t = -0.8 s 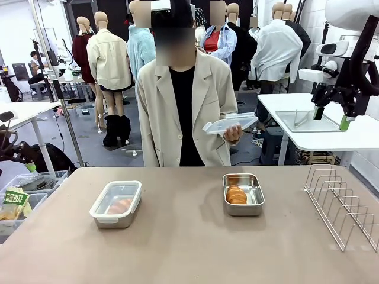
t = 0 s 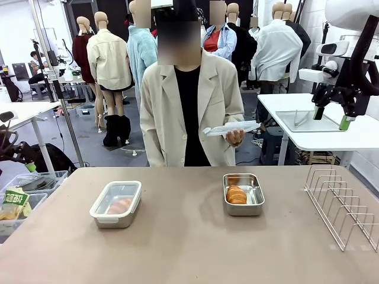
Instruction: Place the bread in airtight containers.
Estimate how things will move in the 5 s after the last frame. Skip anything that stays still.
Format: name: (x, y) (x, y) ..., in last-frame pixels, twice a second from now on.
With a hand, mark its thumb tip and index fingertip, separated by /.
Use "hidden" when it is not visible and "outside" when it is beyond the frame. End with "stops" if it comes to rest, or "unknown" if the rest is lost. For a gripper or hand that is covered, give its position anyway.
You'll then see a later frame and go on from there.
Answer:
clear plastic lid: (232, 128) (235, 130) (237, 131) (234, 142) (240, 176) (243, 187) stops
hand on the left: outside outside (226, 122)/(233, 121) (218, 136)/(222, 140) (222, 171)/(214, 176) (225, 182)/(215, 188) (226, 187)/(218, 198) (227, 189)/(220, 203) (242, 195)/(238, 209) (252, 199)/(250, 211) (222, 171)/(219, 178)
hand on the right: (242, 127)/(242, 130) (250, 126)/(247, 132) (258, 126)/(252, 135) (252, 138)/(248, 147) (258, 169)/(263, 175) (260, 180)/(268, 186) (259, 185)/(268, 195) (257, 187)/(269, 200) (245, 177)/(248, 185) (238, 172)/(236, 176) (244, 156)/(242, 162)

